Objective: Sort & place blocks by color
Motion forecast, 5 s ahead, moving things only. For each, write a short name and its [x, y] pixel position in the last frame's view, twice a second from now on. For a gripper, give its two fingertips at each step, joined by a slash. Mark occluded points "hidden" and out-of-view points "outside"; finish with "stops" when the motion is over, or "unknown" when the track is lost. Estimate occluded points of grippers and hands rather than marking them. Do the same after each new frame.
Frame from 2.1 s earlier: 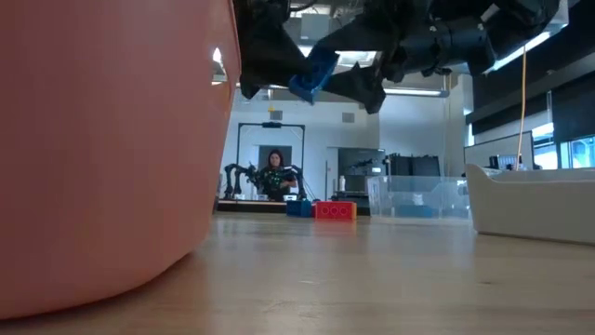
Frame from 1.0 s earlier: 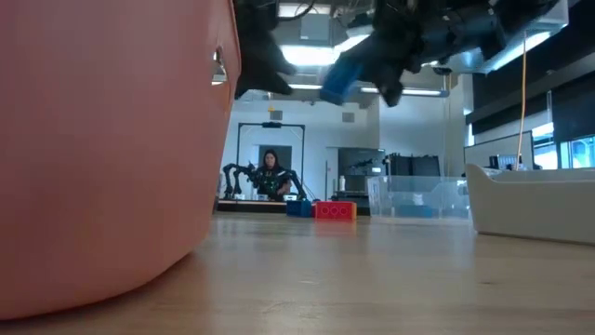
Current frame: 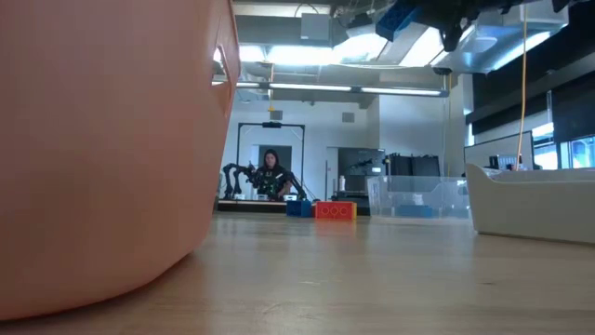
blue block: [398, 18] [398, 77] [401, 165] [399, 195] [403, 199] stops
robot's left gripper: outside outside outside outside outside outside outside [244, 11]/outside [184, 100]/[184, 85] [131, 183]/[103, 181] [123, 207]/[88, 209]
robot's right gripper: [400, 3]/[399, 14] [386, 69]/[390, 73] [392, 170]/[398, 171] [386, 191]/[394, 192] [385, 187]/[395, 189] [389, 147]/[397, 151] [376, 22]/[376, 35] outside outside outside outside

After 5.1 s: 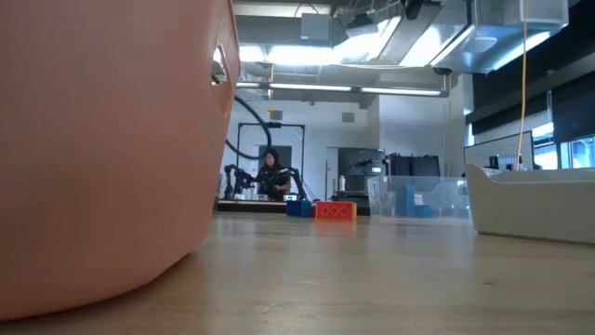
red block: hidden hidden hidden [244, 81] [271, 79] [277, 77] [281, 80] [328, 70] [375, 61] [428, 62] [520, 117]
robot's left gripper: [121, 211]/[85, 213] [113, 219]/[82, 223] [143, 184]/[131, 185] [234, 98]/[230, 98] [262, 100]/[260, 100] [266, 98]/[266, 97] [268, 97]/[268, 96] [271, 54]/[274, 41] outside [264, 6]/outside [262, 8]/outside
robot's right gripper: outside outside outside [346, 42]/[358, 75] [291, 52]/[307, 94] [272, 56]/[289, 97] [278, 73]/[284, 86] [352, 94]/[358, 102] [406, 51]/[407, 63] [425, 57]/[424, 70] [504, 94]/[504, 103]

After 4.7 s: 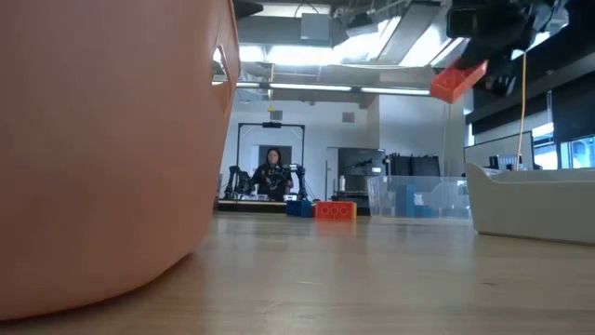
red block: [458, 80] [562, 141] [542, 191] [543, 202] stops
robot's right gripper: [459, 71]/[458, 83] [556, 137]/[559, 141] [532, 186]/[541, 185] [542, 156]/[555, 160] outside/[417, 21] outside/[405, 9] outside/[567, 11] outside outside outside outside

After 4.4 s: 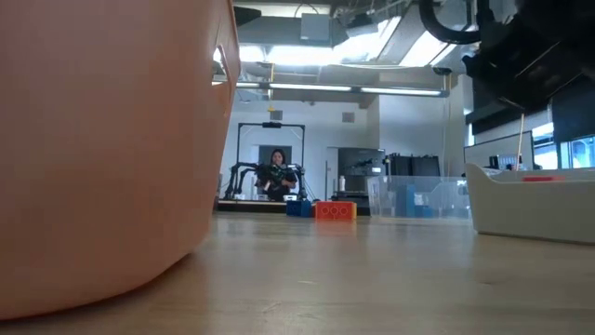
red block: hidden hidden hidden hidden hidden hidden hidden hidden [355, 52] [337, 27] [397, 39]
robot's left gripper: [262, 13]/outside [262, 14]/outside [262, 15]/outside [262, 15]/outside [262, 22]/outside [262, 23]/outside [262, 23]/[267, 0] [266, 15]/outside [269, 2]/outside [268, 10]/outside [268, 10]/outside
robot's right gripper: outside outside outside outside outside outside outside outside [337, 40]/[337, 63] outside/[322, 12] [347, 26]/[346, 44]

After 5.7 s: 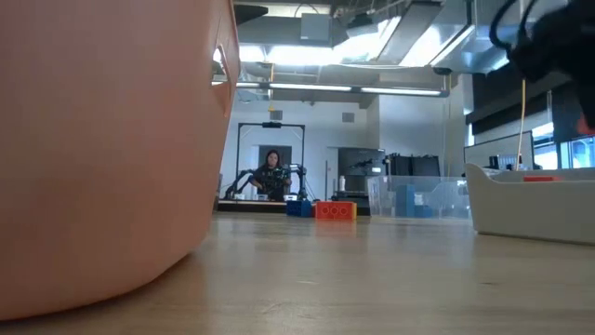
robot's left gripper: [268, 10]/outside [268, 10]/outside [268, 10]/outside [268, 10]/outside [268, 10]/outside [268, 10]/outside [268, 10]/outside [268, 11]/outside [267, 15]/outside [268, 12]/outside [282, 80]/[291, 61]
robot's right gripper: outside outside outside outside outside [536, 50]/[537, 95] outside/[385, 40] outside/[364, 17] outside/[363, 16] outside/[363, 19] outside/[362, 18]

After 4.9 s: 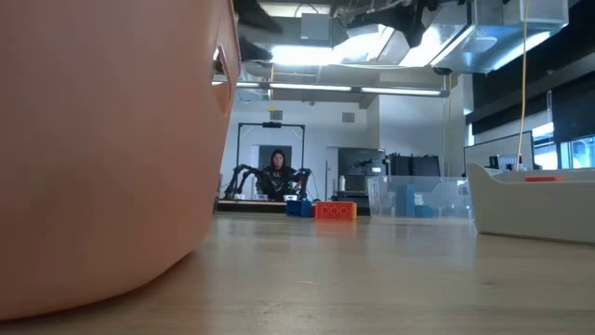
red block: [334, 210] [334, 210] [335, 211] [336, 211] [340, 184] [313, 85] [293, 33] stops
robot's left gripper: [275, 57]/[284, 33] [316, 169]/[321, 166] [317, 205]/[323, 210] [326, 208]/[332, 212] [332, 184]/[334, 185] [300, 88]/[302, 82] [278, 40]/[280, 32] [278, 38]/[278, 32] [278, 39]/[278, 31] [278, 40]/[279, 33] [273, 45]/[276, 24]
robot's right gripper: outside/[363, 19] outside/[363, 21] outside/[363, 24] outside/[364, 26] outside/[364, 25] [374, 22]/[377, 54] outside/[346, 31] [304, 13]/[305, 52] [298, 18]/[300, 50] [298, 26]/[300, 44] [305, 31]/[306, 42]

